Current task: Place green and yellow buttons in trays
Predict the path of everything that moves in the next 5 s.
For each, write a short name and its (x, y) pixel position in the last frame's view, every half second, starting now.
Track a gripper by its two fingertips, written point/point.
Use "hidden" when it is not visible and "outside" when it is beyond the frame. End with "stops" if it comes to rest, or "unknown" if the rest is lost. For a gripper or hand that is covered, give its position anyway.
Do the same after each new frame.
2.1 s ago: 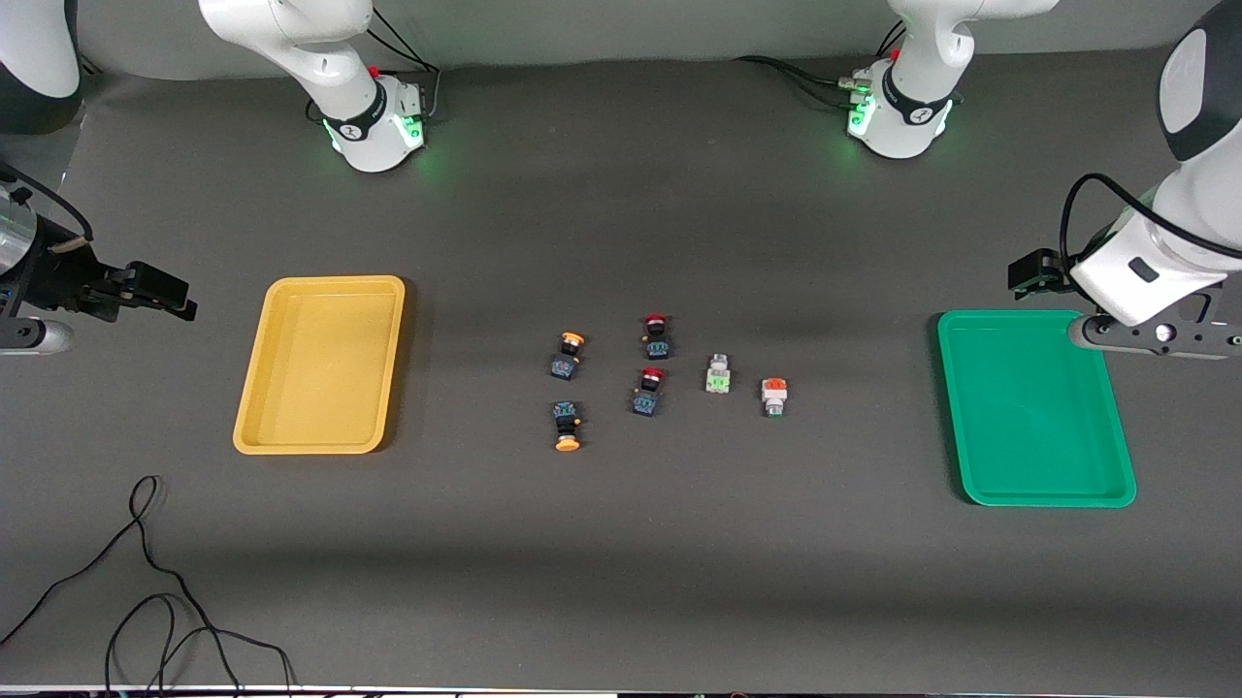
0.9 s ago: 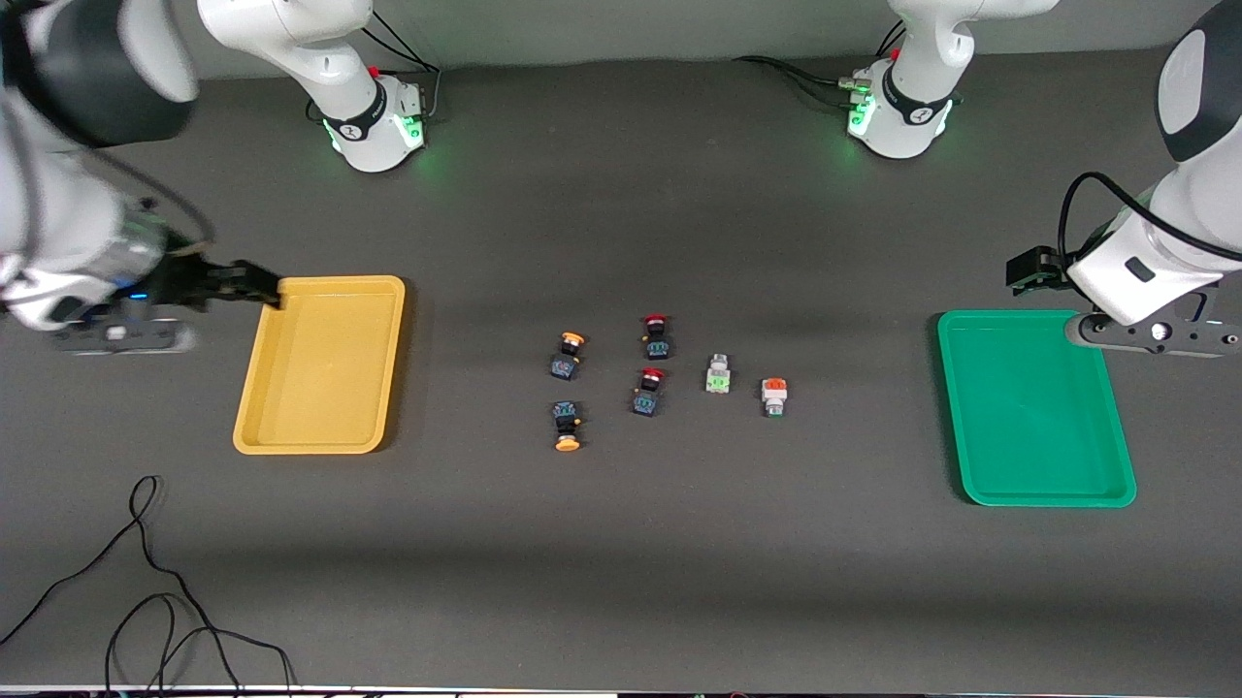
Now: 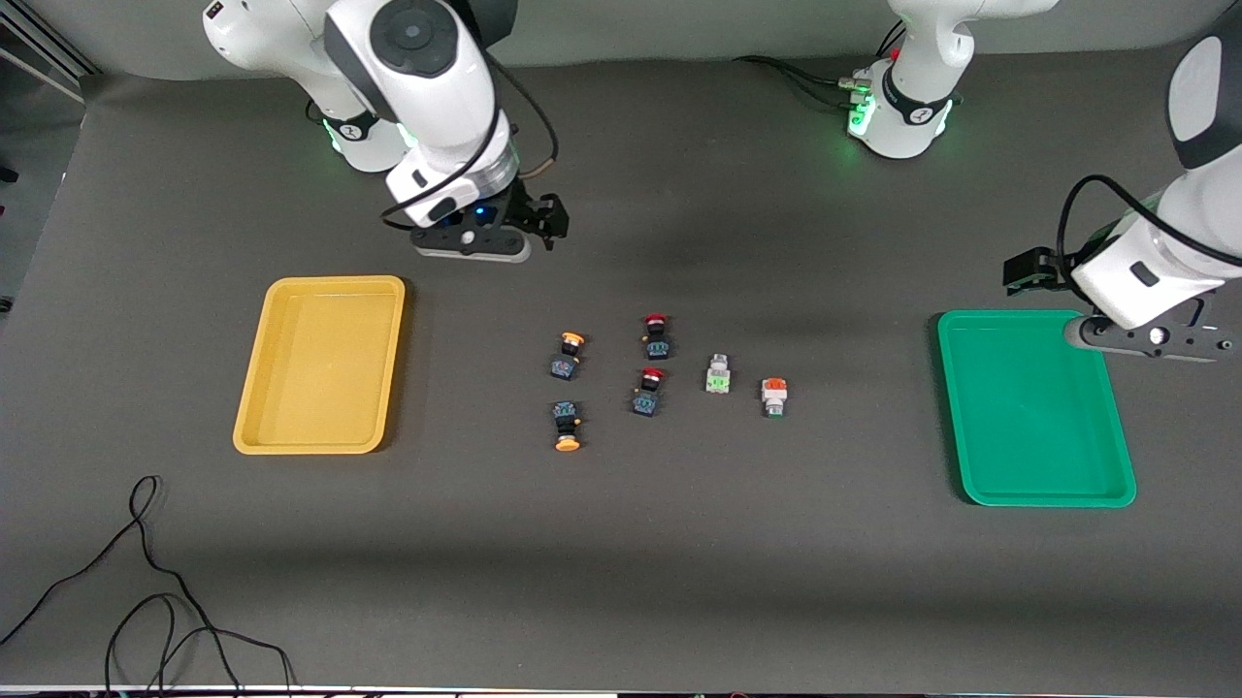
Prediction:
black button with yellow cap: (567, 355) (567, 355) (569, 354) (571, 353) (576, 351) (569, 347) (478, 326) (258, 350) (270, 368) (276, 373) (283, 378)
white and orange button: (774, 396) (774, 396) (773, 396) (771, 397) hidden hidden hidden (891, 352) (1065, 374) (1062, 384) (1059, 394)
robot's left gripper: (1010, 290)/(1089, 297) (893, 335)/(965, 339) (817, 390)/(879, 390) (759, 414)/(812, 415) (751, 401)/(801, 402) (751, 399)/(790, 400) (767, 393)/(790, 393) (883, 363)/(911, 358) (1046, 382)/(1076, 377) (1075, 401)/(1101, 397) (1048, 409)/(1071, 405)
robot's right gripper: (485, 239)/(549, 244) (515, 290)/(571, 295) (534, 337)/(583, 342) (534, 355)/(581, 362) (550, 366)/(576, 369) (536, 359)/(559, 363) (447, 343)/(475, 343) (249, 362)/(275, 359) (260, 380)/(281, 376) (252, 403)/(297, 392) (209, 407)/(270, 394)

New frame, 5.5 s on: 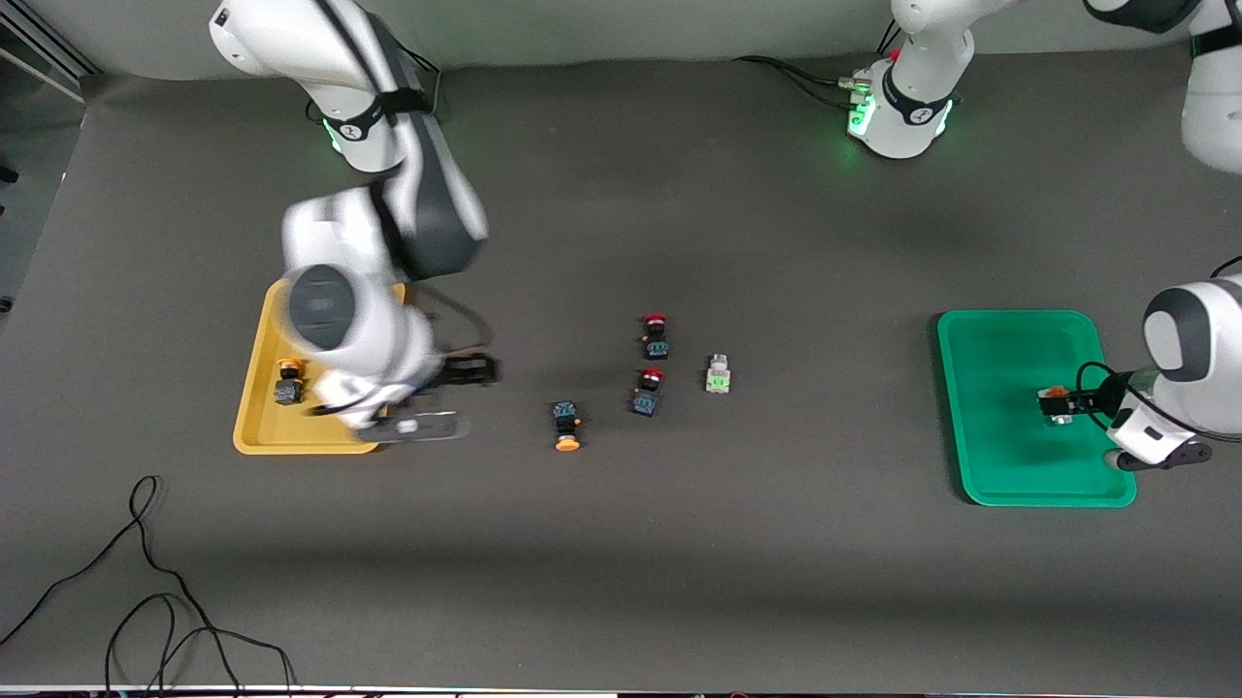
black button with yellow cap: (567, 427) (567, 427) (567, 427) (566, 427) (522, 414) (409, 391) (311, 380) (333, 374) (340, 375) stops
white and green button: (718, 374) (718, 374) (718, 374) (718, 374) (718, 374) hidden hidden hidden hidden (947, 368) (1056, 397)
robot's left gripper: (1045, 405)/(1093, 397) (1028, 363)/(1088, 361) (861, 371)/(918, 364) (743, 390)/(796, 382) (709, 394)/(761, 391) (703, 387)/(752, 390) (700, 374)/(738, 377) (706, 380)/(728, 379) (763, 367)/(790, 362) (941, 374)/(971, 369) (1040, 405)/(1070, 403)
robot's right gripper: (415, 385)/(477, 381) (522, 410)/(577, 411) (538, 427)/(587, 428) (547, 437)/(566, 437) (521, 418)/(541, 418) (395, 405)/(416, 402) (286, 393)/(305, 389) (334, 385)/(350, 381) (318, 397)/(364, 384) (271, 397)/(324, 380) (229, 372)/(290, 352)

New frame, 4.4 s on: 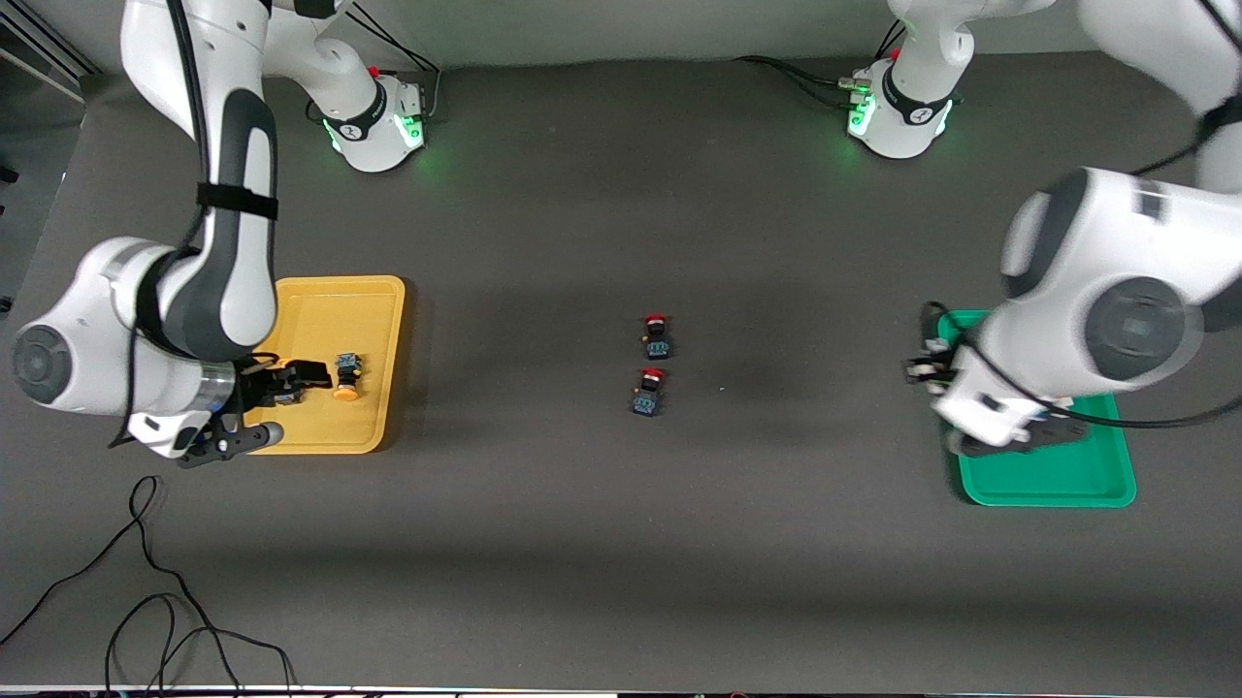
white and green button: (933, 364) (1055, 394) (1013, 412) (988, 410) stops
robot's left gripper: (920, 370)/(950, 365) (1044, 400)/(1075, 398) (994, 416)/(1019, 415) (970, 411)/(993, 411) (974, 412)/(996, 412) (973, 411)/(1013, 410) (1003, 393)/(1063, 393) (1072, 334)/(1152, 330) (1106, 291)/(1197, 288) (1089, 288)/(1179, 287) (1069, 285)/(1160, 285)
robot's right gripper: (276, 399)/(328, 383) (234, 374)/(295, 354) (190, 345)/(259, 333) (146, 321)/(217, 312) (114, 300)/(185, 294) (116, 299)/(188, 296) (114, 299)/(186, 297) (112, 301)/(184, 299) (108, 302)/(181, 300) (97, 302)/(169, 301) (96, 302)/(168, 301)

